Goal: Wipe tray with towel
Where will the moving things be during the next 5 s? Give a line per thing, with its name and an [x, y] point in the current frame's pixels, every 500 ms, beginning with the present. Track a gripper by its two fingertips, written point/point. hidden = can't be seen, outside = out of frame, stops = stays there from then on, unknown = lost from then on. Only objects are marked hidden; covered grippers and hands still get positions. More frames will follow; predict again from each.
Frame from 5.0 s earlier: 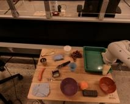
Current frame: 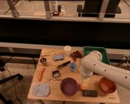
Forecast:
robot's right gripper: [84, 84]/[79, 69] [79, 87]/[75, 72] [75, 90]/[70, 74] [73, 90]/[69, 75] [67, 91]/[62, 76] [52, 95]/[45, 79] [36, 100]/[28, 84] [31, 102]/[23, 88] [32, 100]/[23, 87] [32, 101]/[24, 87] [34, 97]/[27, 85]

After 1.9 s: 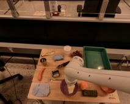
robot's right gripper: [71, 91]/[65, 75] [55, 94]/[49, 78] [40, 99]/[32, 83] [31, 102]/[23, 88] [32, 101]/[23, 87] [32, 101]/[24, 88] [34, 98]/[26, 85] [38, 96]/[31, 83] [41, 95]/[34, 83] [40, 94]/[34, 84] [40, 94]/[35, 86]

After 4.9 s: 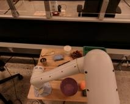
robot's right gripper: [40, 94]/[35, 86] [40, 94]/[35, 86] [39, 94]/[35, 89] [38, 96]/[34, 92] [39, 95]/[35, 90] [40, 92]/[38, 90] [43, 95]/[36, 87] [44, 96]/[34, 85] [44, 95]/[34, 85] [48, 94]/[38, 84] [48, 94]/[40, 85]

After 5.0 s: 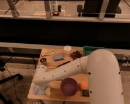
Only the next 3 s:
light blue towel: [41, 88] [40, 88] [39, 88] [38, 89] [38, 89] [42, 86] [48, 84]
robot's right gripper: [48, 94]/[40, 85] [46, 93]/[39, 86] [44, 92]/[40, 88] [41, 91]/[41, 90] [39, 90]/[38, 89] [41, 87]/[41, 86] [53, 82]/[53, 81]

